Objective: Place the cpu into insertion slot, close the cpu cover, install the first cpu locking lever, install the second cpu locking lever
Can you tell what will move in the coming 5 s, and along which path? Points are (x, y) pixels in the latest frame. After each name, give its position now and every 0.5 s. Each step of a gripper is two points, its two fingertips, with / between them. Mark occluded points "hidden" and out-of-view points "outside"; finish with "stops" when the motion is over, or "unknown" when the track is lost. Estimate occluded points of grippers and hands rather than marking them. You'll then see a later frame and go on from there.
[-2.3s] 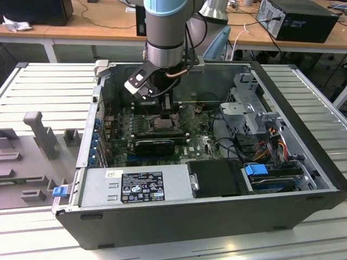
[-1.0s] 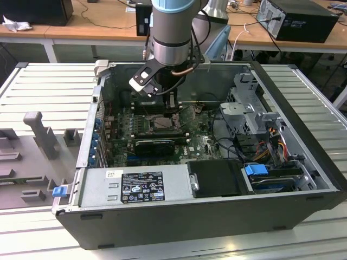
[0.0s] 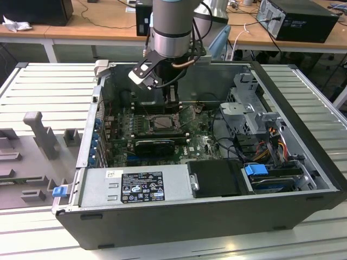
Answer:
gripper: (168, 113)/(168, 112) (170, 112)/(170, 112) (170, 111)/(170, 110) (171, 110)/(171, 110) (172, 110)/(172, 110) (173, 110)/(173, 110) (173, 110)/(173, 110) (174, 107)/(174, 107) (175, 106)/(175, 106) stops

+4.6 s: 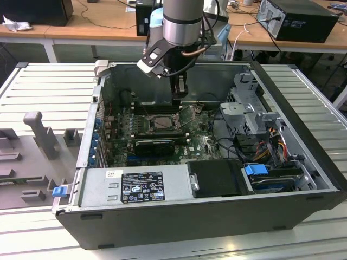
gripper: (176, 105)/(175, 105) (177, 105)/(177, 105) (177, 103)/(177, 103) (179, 103)/(179, 103) (182, 103)/(182, 103) (183, 103)/(183, 103) (186, 103)/(186, 103) (188, 103)/(188, 103) (190, 103)/(190, 103) (192, 104)/(192, 103) (199, 108)/(199, 108)

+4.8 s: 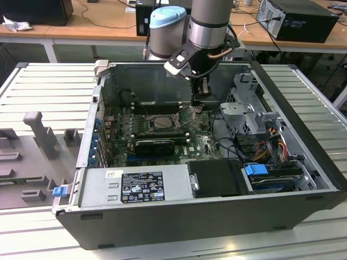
metal CPU socket cover: (185, 116) (185, 116) (185, 116) (185, 116) (184, 115) (183, 115) (180, 115) (176, 117) (172, 119) (167, 121) (164, 122)
gripper: (195, 106)/(195, 106) (200, 110)/(200, 110) (201, 112)/(201, 112) (198, 112)/(198, 112) (195, 112)/(195, 112) (195, 112)/(195, 112) (191, 112)/(191, 112) (182, 113)/(182, 112) (171, 113)/(171, 113) (168, 116)/(168, 116) (165, 116)/(165, 116)

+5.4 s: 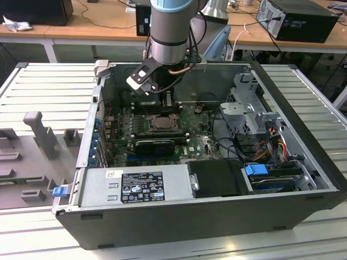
gripper: (164, 116)/(164, 116) (164, 116)/(164, 116) (164, 116)/(163, 116) (163, 116)/(163, 116) (163, 116)/(163, 116) (163, 116)/(163, 116) (163, 115)/(163, 115) (163, 115)/(163, 115) (164, 115)/(163, 115) (164, 114)/(164, 113) (164, 109)/(164, 109)

